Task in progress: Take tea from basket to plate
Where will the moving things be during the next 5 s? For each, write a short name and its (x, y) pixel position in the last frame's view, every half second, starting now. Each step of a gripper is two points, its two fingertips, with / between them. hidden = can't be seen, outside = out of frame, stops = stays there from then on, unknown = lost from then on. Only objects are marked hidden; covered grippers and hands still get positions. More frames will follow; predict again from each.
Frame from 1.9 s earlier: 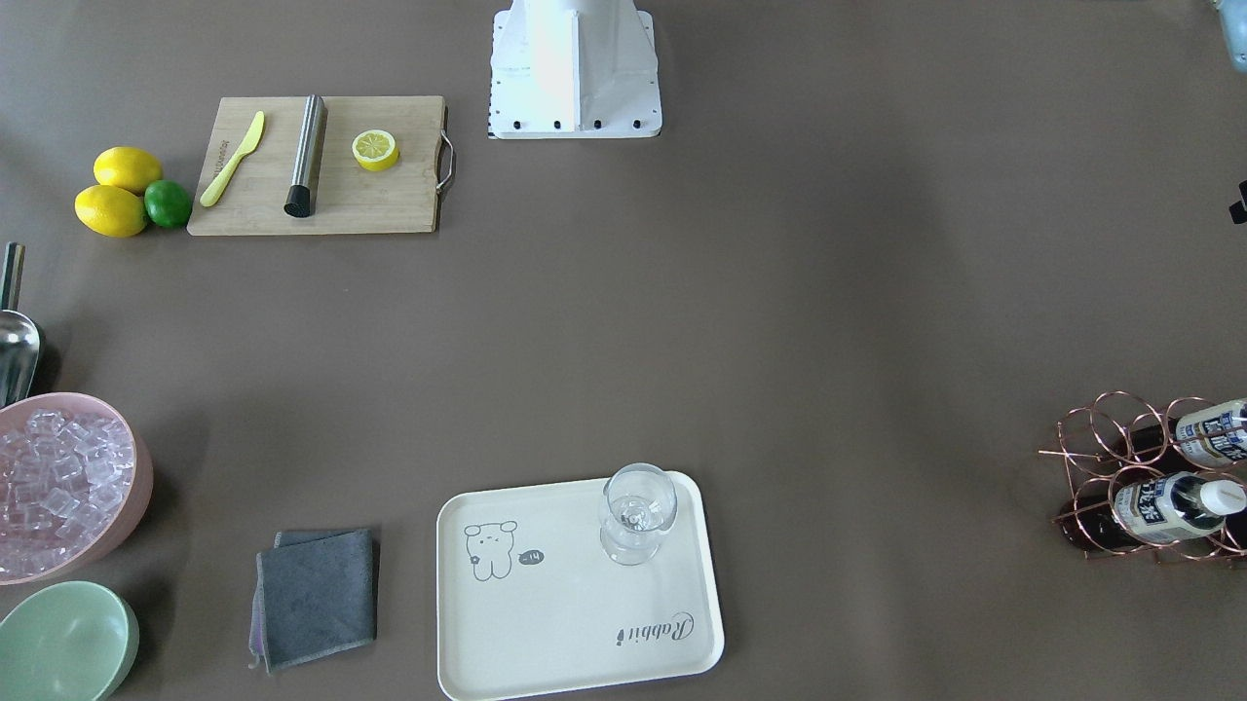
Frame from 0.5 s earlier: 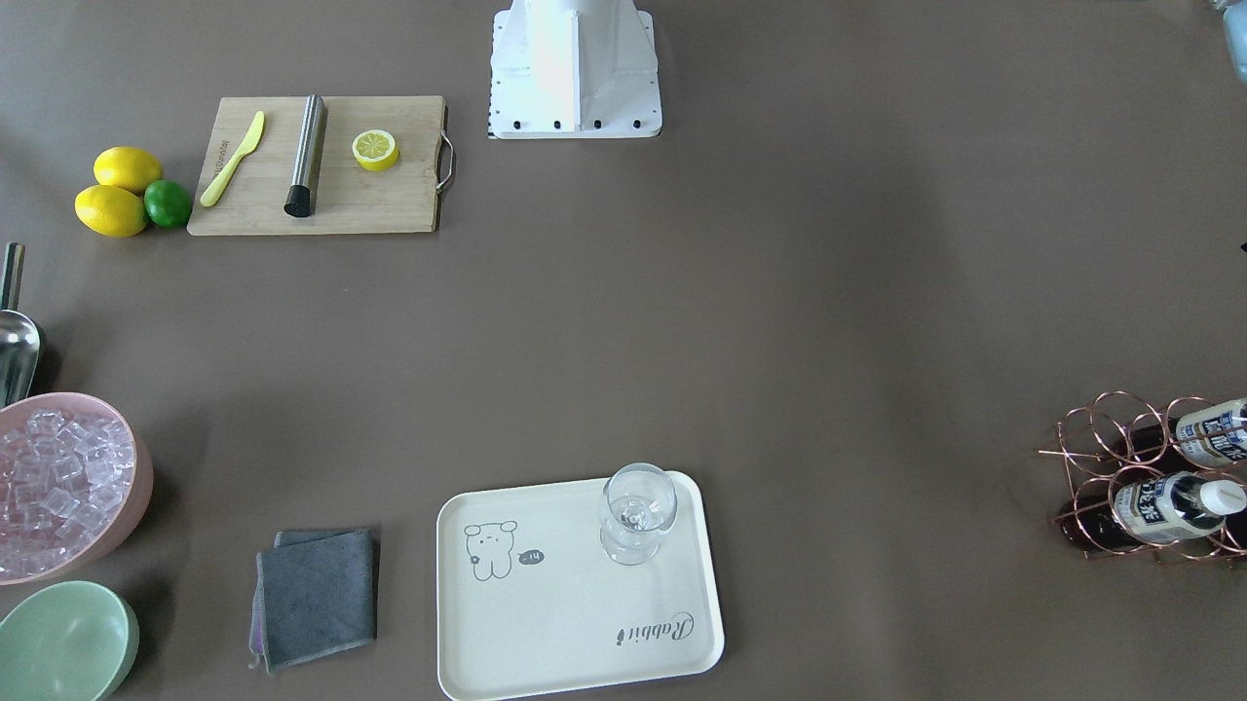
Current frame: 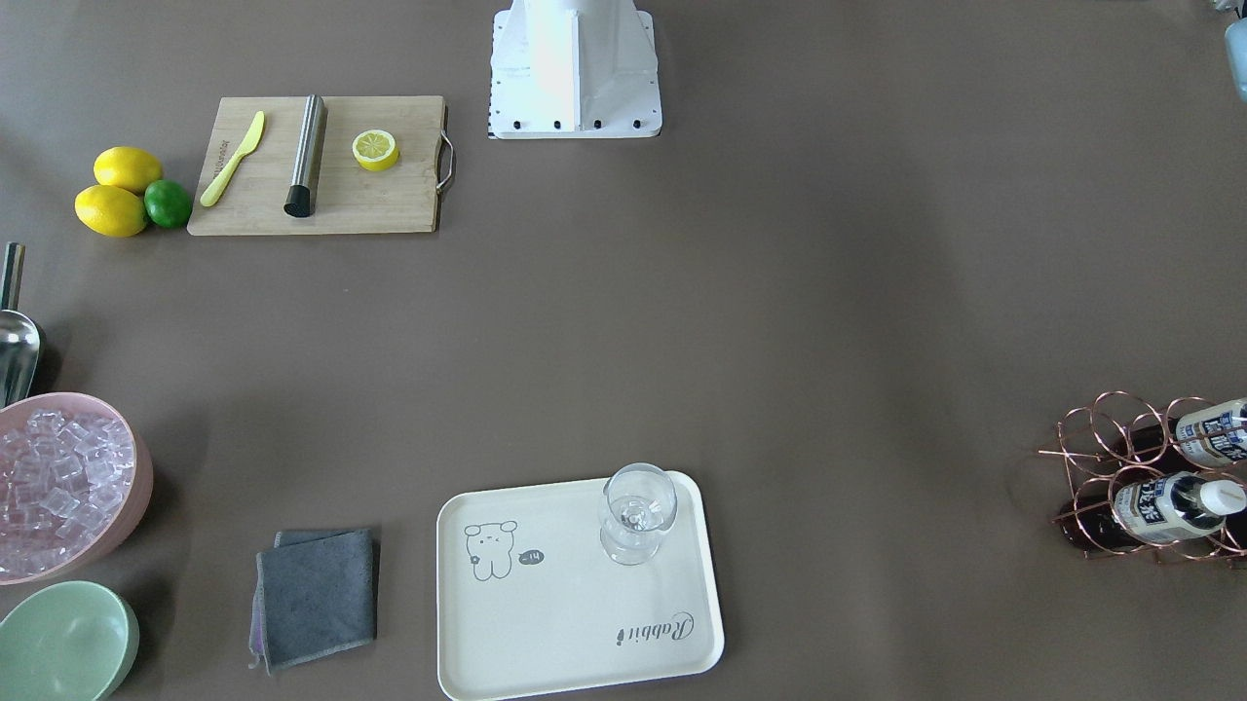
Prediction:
copper wire basket: (1177, 481) (1177, 481) (1177, 481) (1177, 481) (1177, 481) (1177, 481) (1177, 481) (1177, 481) (1176, 481) (1133, 440) (1036, 345)
tea bottle with white cap: (1151, 512) (1151, 512) (1151, 512) (1151, 512) (1151, 512) (1151, 512) (1151, 512) (1151, 512) (1151, 512) (1103, 475) (993, 389)
tea bottle with white cap: (1204, 436) (1204, 436) (1204, 436) (1204, 436) (1204, 436) (1204, 436) (1204, 436) (1204, 436) (1203, 436) (1156, 394) (1047, 296)

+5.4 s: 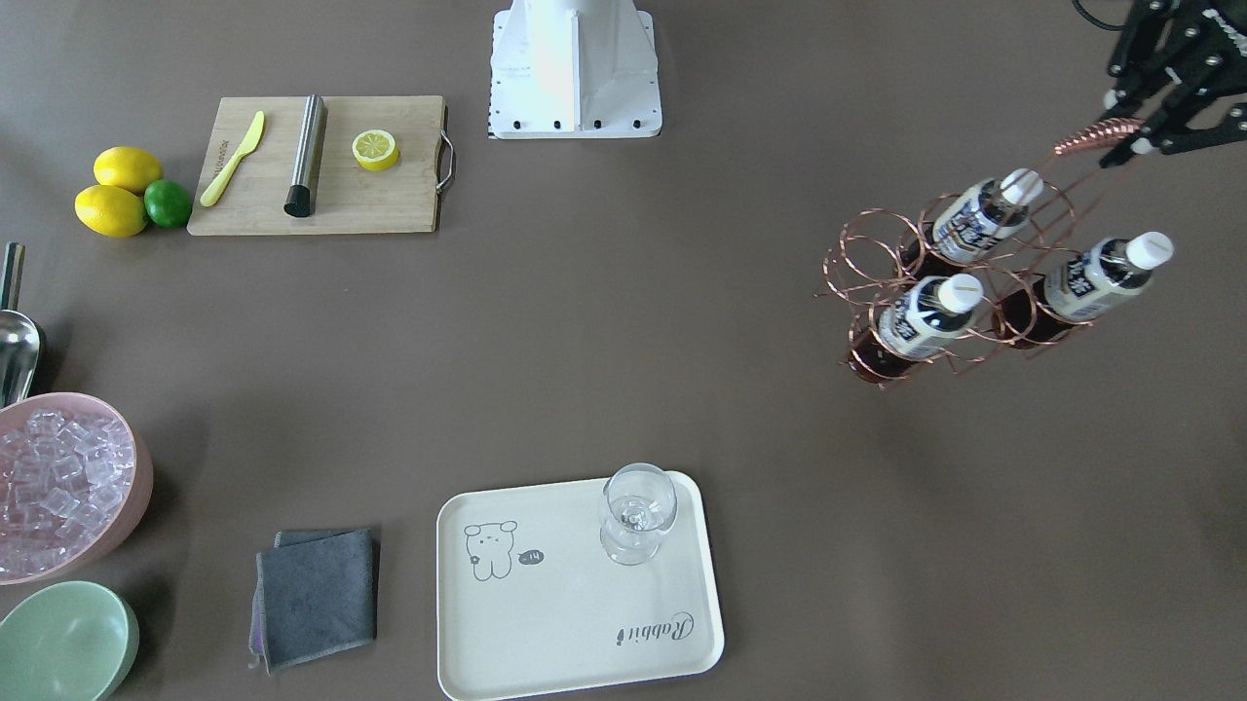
copper wire basket: (966, 276) (790, 223) (683, 207) (612, 210) (588, 214) (578, 220) stops
tea bottle with white cap: (914, 327) (728, 263) (616, 236) (544, 228) (519, 233) (508, 243) (509, 241) (511, 239) (516, 236) (515, 238) (510, 247)
tea bottle with white cap: (968, 226) (798, 179) (694, 166) (623, 169) (596, 174) (580, 181) (581, 178) (583, 175) (590, 171) (588, 174) (580, 181)
tea bottle with white cap: (1079, 288) (886, 249) (769, 236) (691, 237) (667, 238) stops
robot's left gripper: (1093, 132)/(1107, 153) (855, 74)/(861, 95) (703, 88)/(706, 108) (638, 99)/(639, 118) (592, 95)/(594, 113) (584, 97)/(585, 116) (595, 105)/(597, 123) (605, 109)/(607, 127) (620, 111)/(623, 129) (612, 109)/(616, 128) (595, 112)/(599, 131)

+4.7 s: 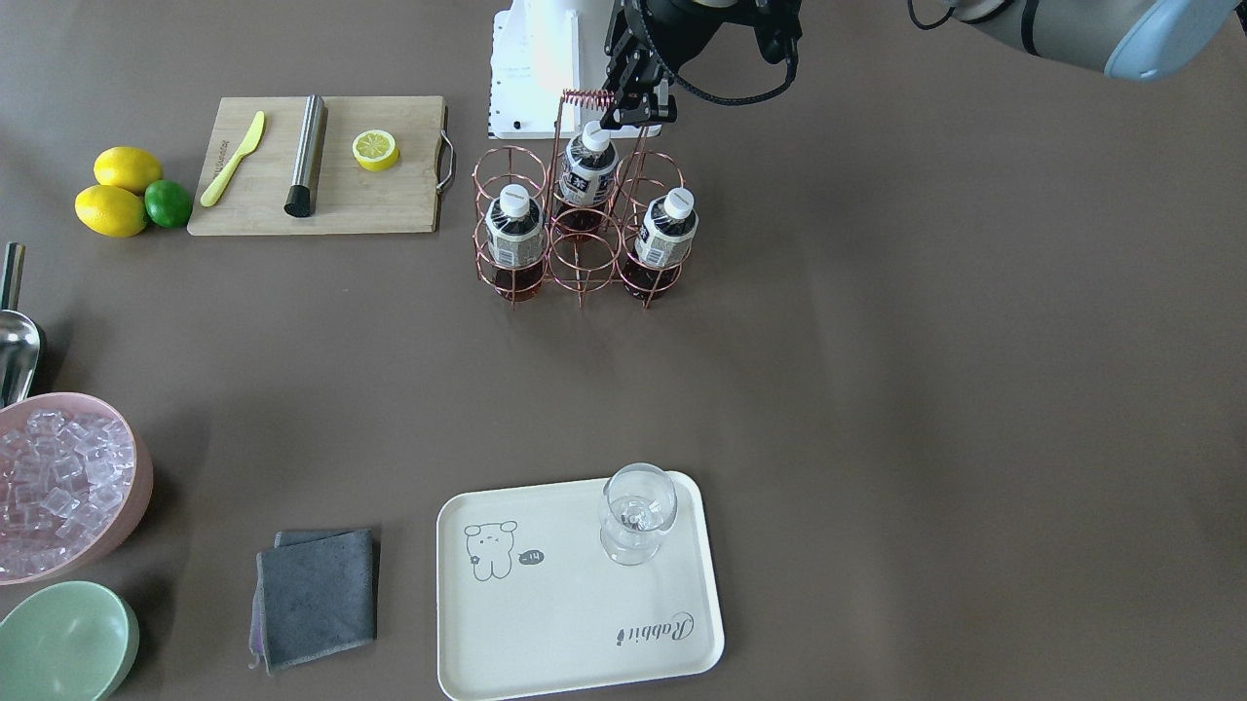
robot's left gripper: (605, 110)/(609, 128) (586, 116)/(590, 135) (580, 117)/(585, 136) (581, 118)/(585, 137) (584, 121)/(588, 140) (586, 124)/(590, 143) stops
robot's right gripper: outside outside (97, 346)/(17, 388) (258, 249)/(194, 314) (440, 152)/(392, 227) (509, 148)/(459, 216) (510, 179)/(458, 238) (523, 186)/(471, 242) (534, 192)/(482, 247) (527, 215)/(499, 244) (526, 218)/(501, 243)

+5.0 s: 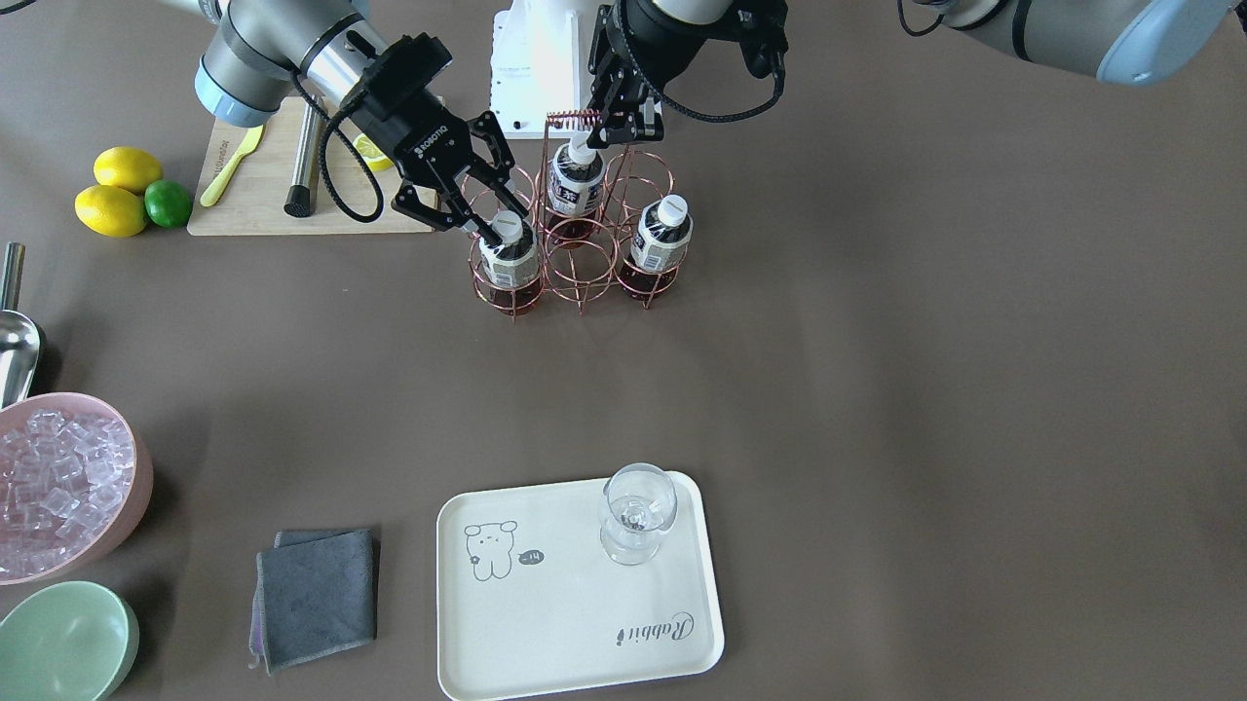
copper wire basket: (575, 226) (573, 232) (571, 238) (569, 243) (575, 241) (610, 246) (778, 284) (946, 322) (1056, 344) (1147, 360) (1190, 427)
tea bottle with white cap: (509, 259) (502, 256) (495, 252) (486, 251) (436, 279) (395, 322) (401, 438) (408, 553) (435, 585) (470, 591) (490, 574)
tea bottle with white cap: (575, 187) (570, 192) (566, 196) (562, 201) (578, 202) (620, 208) (790, 242) (960, 276) (1078, 303) (1181, 326) (1209, 397)
tea bottle with white cap: (659, 245) (659, 245) (659, 245) (659, 246) (672, 255) (712, 271) (880, 319) (1049, 367) (1153, 403) (1236, 436) hidden
robot's left gripper: (591, 128)/(596, 147) (592, 131)/(597, 150) (595, 134)/(600, 153) (599, 136)/(604, 155) (609, 137)/(615, 156) (669, 137)/(677, 157) (904, 120)/(919, 143) (1100, 211)/(1111, 232) (1214, 223)/(1219, 243) outside outside
robot's right gripper: (526, 217)/(501, 243) (523, 220)/(503, 240) (510, 208)/(489, 229) (475, 187)/(450, 211) (427, 182)/(397, 209) (363, 257)/(327, 283) (347, 414)/(307, 438) (370, 556)/(328, 576) (434, 566)/(394, 583) (464, 571)/(426, 585) (492, 550)/(456, 562)

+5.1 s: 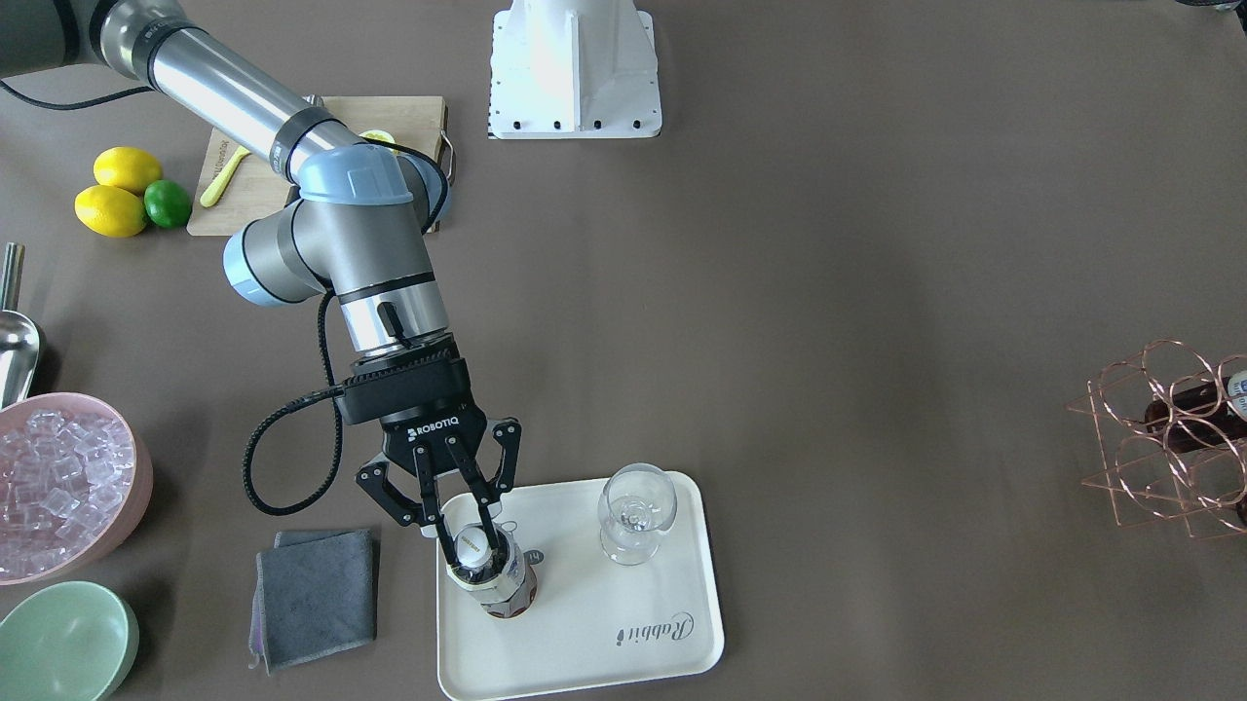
copper wire basket: (1196, 440) (1222, 476) (1179, 501) (1131, 525) (1094, 545) stops
tea bottle with white cap: (1212, 411) (1239, 429) (1192, 453) (1139, 478) (1100, 499) (1106, 509) stops
robot's left gripper: outside outside outside outside outside outside outside outside outside outside outside/(1227, 274)
robot's right gripper: (495, 547)/(459, 559) (500, 538)/(465, 550) (515, 517)/(442, 545) (493, 512)/(390, 557) (313, 510)/(208, 561) (155, 479)/(61, 521) (95, 453)/(10, 483) (5, 438)/outside outside outside outside

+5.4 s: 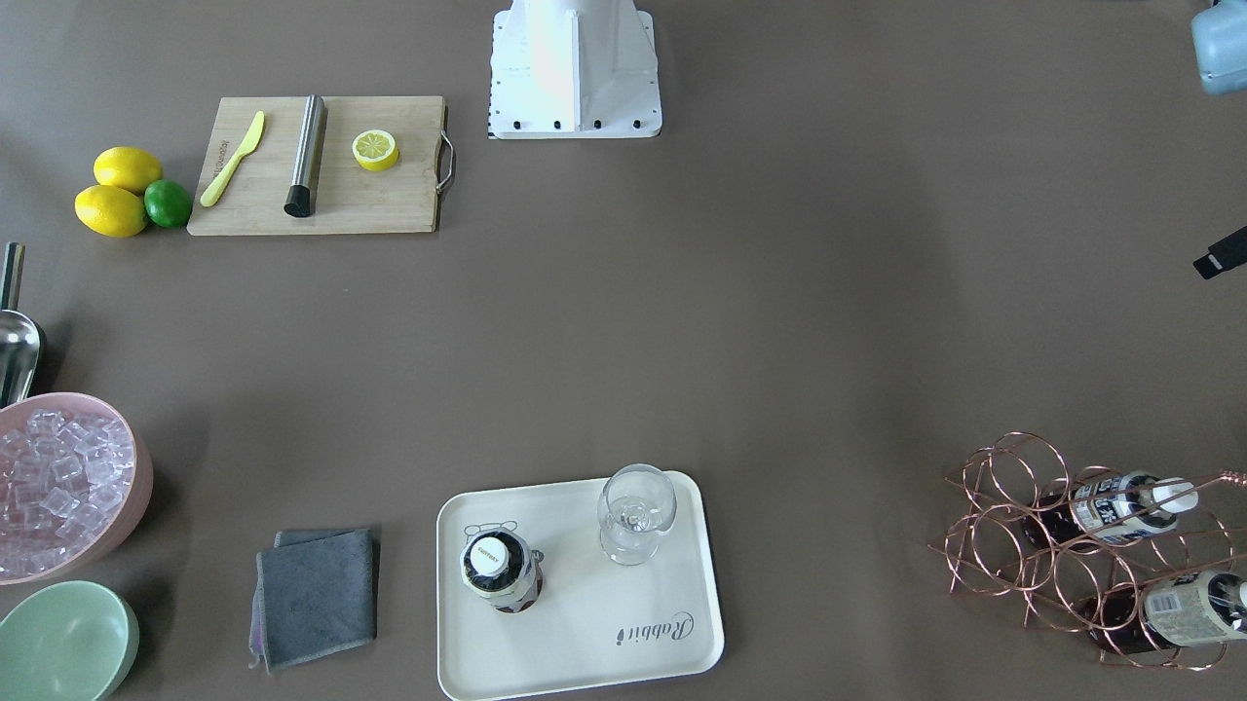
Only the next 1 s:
robot's left gripper: outside/(1209, 260) outside/(1200, 234) outside/(1206, 205)

